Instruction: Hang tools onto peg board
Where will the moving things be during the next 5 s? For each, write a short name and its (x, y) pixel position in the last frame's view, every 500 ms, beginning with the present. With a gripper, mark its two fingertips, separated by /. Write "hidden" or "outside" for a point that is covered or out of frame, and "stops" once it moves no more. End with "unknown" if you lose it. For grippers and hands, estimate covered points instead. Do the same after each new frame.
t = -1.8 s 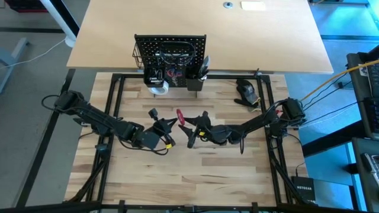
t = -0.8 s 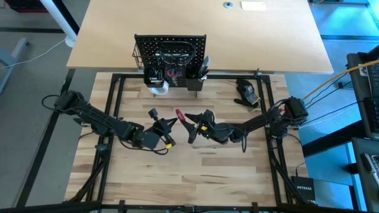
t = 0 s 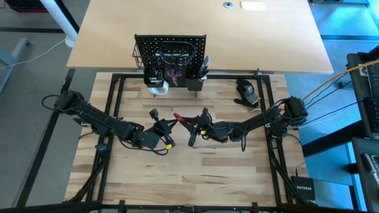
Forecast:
red-handled scissors: (179, 118) (186, 113) (223, 78) (214, 62) (203, 61) (199, 64) (198, 66) (198, 69) (200, 73) stops
robot's left gripper: (178, 121)/(178, 121) (174, 120)/(176, 124) (154, 128)/(156, 133) (152, 127)/(155, 132) (153, 127)/(155, 133) (153, 127)/(155, 133) (153, 127)/(155, 133) (152, 127)/(155, 132) (152, 127)/(155, 132) (155, 130)/(157, 135) (169, 140)/(169, 144)
robot's right gripper: (180, 119)/(181, 117) (179, 117)/(180, 115) (219, 80)/(221, 78) (212, 63)/(214, 61) (203, 62)/(205, 60) (200, 66)/(202, 64) (199, 68)/(201, 66) (197, 69)/(203, 64) (200, 75)/(206, 68) (212, 107)/(215, 98) (223, 123)/(224, 117)

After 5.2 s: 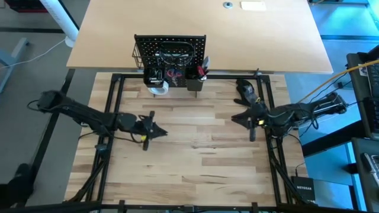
robot's left gripper: (168, 135)/(168, 136) (156, 125)/(156, 125) (153, 120)/(153, 120) (153, 121)/(153, 121) (148, 124)/(148, 124) stops
robot's right gripper: (231, 120)/(231, 118) (235, 122)/(235, 122) (233, 120)/(233, 119) (231, 120)/(231, 120) (234, 120)/(234, 120) (235, 122)/(235, 122) (235, 122)/(235, 122) (235, 122)/(235, 121) (237, 110)/(237, 109) stops

